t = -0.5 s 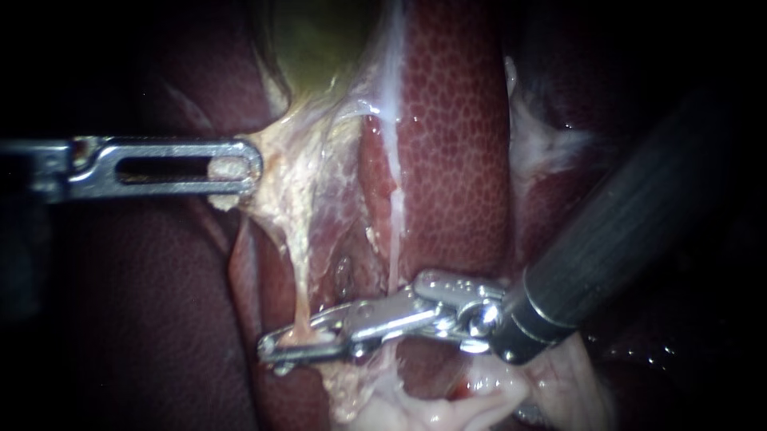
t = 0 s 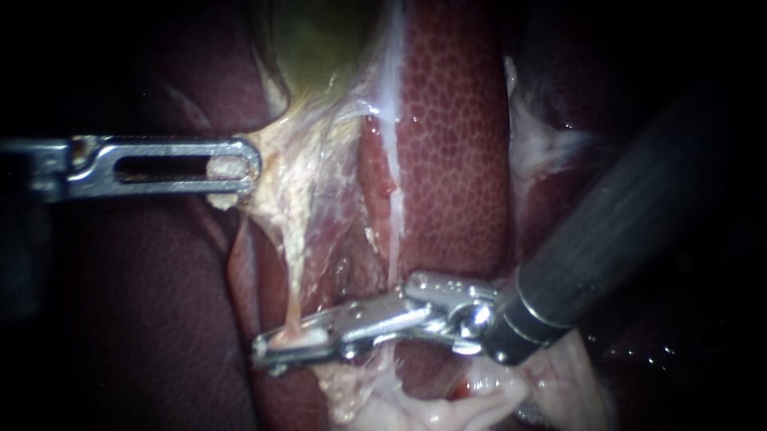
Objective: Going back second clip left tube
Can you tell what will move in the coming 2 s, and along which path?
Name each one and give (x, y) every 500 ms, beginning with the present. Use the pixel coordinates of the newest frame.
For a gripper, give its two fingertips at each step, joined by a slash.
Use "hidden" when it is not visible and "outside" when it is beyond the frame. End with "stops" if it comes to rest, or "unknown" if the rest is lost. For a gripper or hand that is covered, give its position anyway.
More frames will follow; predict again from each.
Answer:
white surgical clip: (295, 340) (313, 322) (314, 322) (317, 322) (325, 321)
white surgical clip: (298, 359) (314, 336) (318, 338) (321, 337) (330, 336)
yellowish tissue duct: (295, 299) (315, 293) (314, 293) (316, 293) (324, 292)
right gripper: (254, 342)/(256, 360) (267, 303)/(272, 366) (343, 267)/(357, 335) (435, 215)/(447, 288) (447, 212)/(461, 289)

